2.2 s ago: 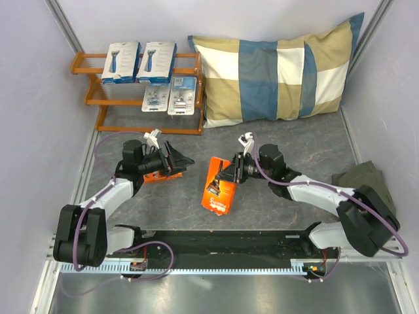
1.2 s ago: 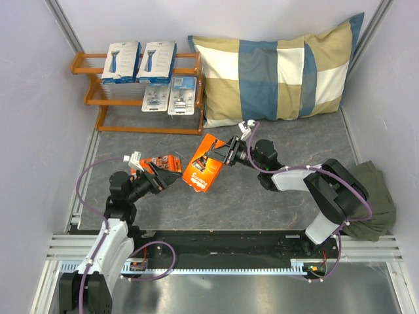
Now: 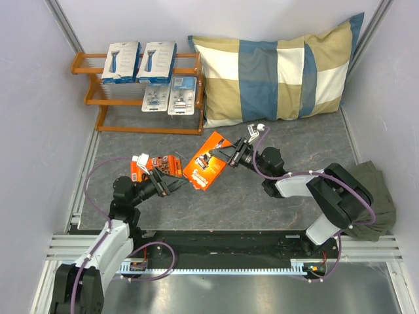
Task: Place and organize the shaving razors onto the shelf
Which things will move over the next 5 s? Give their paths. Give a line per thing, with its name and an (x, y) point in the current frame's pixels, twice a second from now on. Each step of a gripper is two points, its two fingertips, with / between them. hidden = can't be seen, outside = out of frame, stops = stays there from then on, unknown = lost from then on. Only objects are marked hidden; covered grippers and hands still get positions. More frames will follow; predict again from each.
orange razor box with razor picture: (208, 160) (200, 165) (201, 162) (201, 162) (200, 163) (200, 161) (197, 155) (191, 147) (184, 146) (174, 145) (162, 141)
robot's left gripper: (183, 181)/(188, 179) (195, 184)/(199, 184) (198, 182)/(199, 182) (198, 181)/(198, 181) (198, 182)/(198, 182) (197, 181)/(197, 181) (192, 174)/(193, 173) (186, 165)/(187, 164) (181, 163)/(182, 162) (171, 162)/(172, 161) (161, 159)/(161, 158)
robot's right gripper: (210, 152)/(211, 152) (203, 155)/(204, 156) (204, 153)/(205, 153) (203, 151)/(205, 153) (203, 150)/(208, 153) (207, 149)/(215, 151) (210, 148)/(219, 150) (211, 148)/(222, 149) stops

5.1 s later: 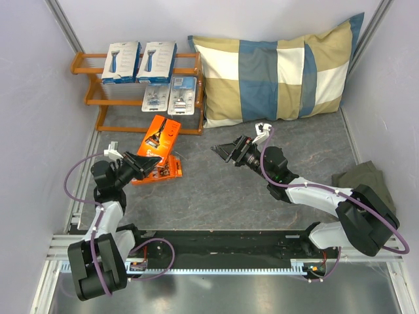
orange razor box with razor picture: (159, 141) (160, 143) (162, 146) (166, 146) (172, 141) (177, 133) (184, 125) (184, 125) (184, 122) (186, 117) (188, 116)
robot's left gripper: (160, 159)/(160, 158) (160, 161)/(160, 160) (162, 164)/(162, 163) (168, 162)/(169, 161) (173, 155)/(173, 154) (181, 141)/(182, 140) (189, 135)/(189, 134) (186, 139)/(187, 137) (187, 134)/(188, 132) (192, 130)/(192, 128) (193, 128)/(194, 125)
robot's right gripper: (213, 147)/(223, 149) (213, 147)/(223, 149) (213, 146)/(224, 148) (215, 145)/(225, 147) (219, 145)/(230, 148) (222, 143)/(232, 147) (228, 141)/(238, 144) (229, 141)/(239, 145) (229, 142)/(239, 145) (230, 141)/(240, 145) (232, 140)/(242, 143)

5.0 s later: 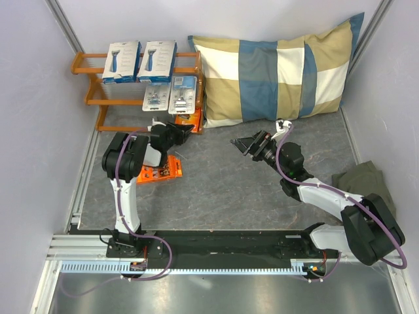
robot's left gripper: (193, 128)/(194, 126) (194, 129)/(197, 120) (194, 132)/(197, 123) (192, 142)/(198, 132) (188, 152)/(197, 142) (180, 150)/(190, 142) (168, 168)/(179, 160) (163, 187)/(174, 177) (161, 195)/(172, 185) stops
robot's right gripper: (232, 140)/(242, 144) (233, 141)/(243, 144) (233, 141)/(243, 144) (233, 141)/(243, 145) (232, 142)/(241, 145) (226, 147)/(234, 150) (204, 151)/(213, 152) (185, 163)/(196, 162) (173, 159)/(185, 158) (170, 161)/(184, 160) (166, 164)/(177, 164)

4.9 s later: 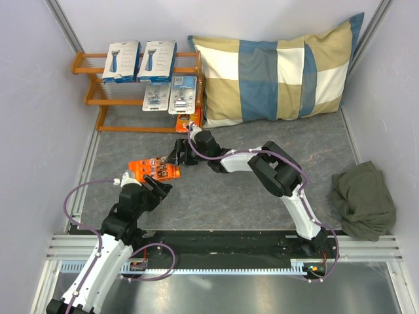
orange razor box with barcode: (154, 170) (149, 172) (148, 173) (146, 172) (145, 172) (142, 176) (152, 182) (172, 186) (179, 191) (187, 195) (193, 199)
robot's left gripper: (160, 197)/(170, 186) (159, 196)/(169, 185) (159, 197)/(169, 185) (156, 200)/(165, 188) (151, 197)/(159, 185) (143, 197)/(149, 183) (145, 190)/(151, 178) (161, 192)/(171, 185) (176, 202)/(186, 197) (174, 209)/(186, 204) (175, 217)/(184, 210)
robot's right gripper: (167, 162)/(179, 161) (172, 170)/(174, 170) (173, 175)/(174, 175) (161, 163)/(171, 162) (157, 156)/(168, 154) (148, 166)/(158, 162) (164, 179)/(170, 177) (179, 202)/(185, 200) (182, 236)/(188, 232) (193, 211)/(207, 203) (201, 184)/(216, 177)

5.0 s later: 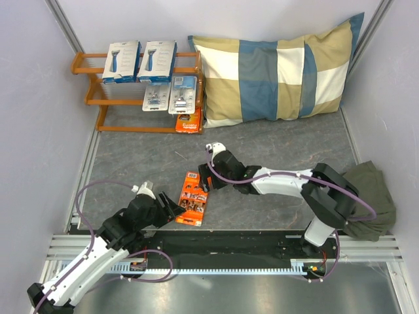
orange razor box with barcode: (193, 199) (196, 197) (203, 208) (212, 217) (216, 229) (223, 235) (223, 234) (219, 222) (218, 204) stops
robot's left gripper: (175, 217)/(184, 210) (178, 218)/(188, 210) (181, 217)/(191, 209) (191, 224)/(202, 218) (202, 232)/(213, 230) (218, 232)/(220, 232) (215, 230)/(216, 230) (206, 215)/(208, 214) (209, 199)/(210, 199) (212, 201)/(214, 201) (204, 197)/(214, 198)
robot's right gripper: (201, 184)/(216, 177) (192, 174)/(207, 168) (209, 193)/(221, 188) (219, 201)/(232, 197) (212, 206)/(224, 202) (208, 208)/(219, 203) (211, 198)/(224, 191) (219, 191)/(234, 185) (223, 194)/(233, 192) (222, 192)/(223, 191) (221, 191)/(223, 190)

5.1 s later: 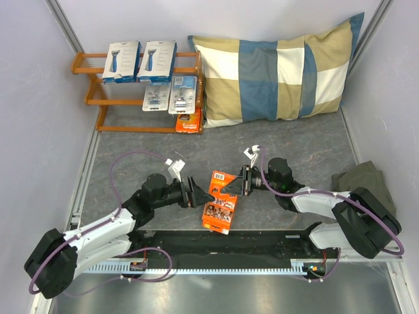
orange razor box with barcode: (221, 202) (221, 182) (214, 161) (210, 158) (208, 158) (209, 159) (211, 157) (199, 155) (181, 157) (167, 157) (153, 147)
robot's left gripper: (203, 197)/(214, 197) (192, 194)/(201, 188) (188, 181)/(195, 177) (193, 177)/(197, 173) (196, 170)/(197, 170) (198, 170)/(198, 170) (199, 169)/(199, 168) (189, 165)/(189, 164) (170, 169)/(170, 169) (159, 168)/(159, 168) (148, 160)/(148, 160)
robot's right gripper: (221, 190)/(223, 190) (225, 174)/(226, 174) (222, 152)/(223, 153) (216, 150)/(217, 152) (213, 149)/(214, 151) (212, 148)/(214, 154) (219, 147)/(224, 152) (232, 145)/(244, 149) (236, 149)/(249, 152) stops

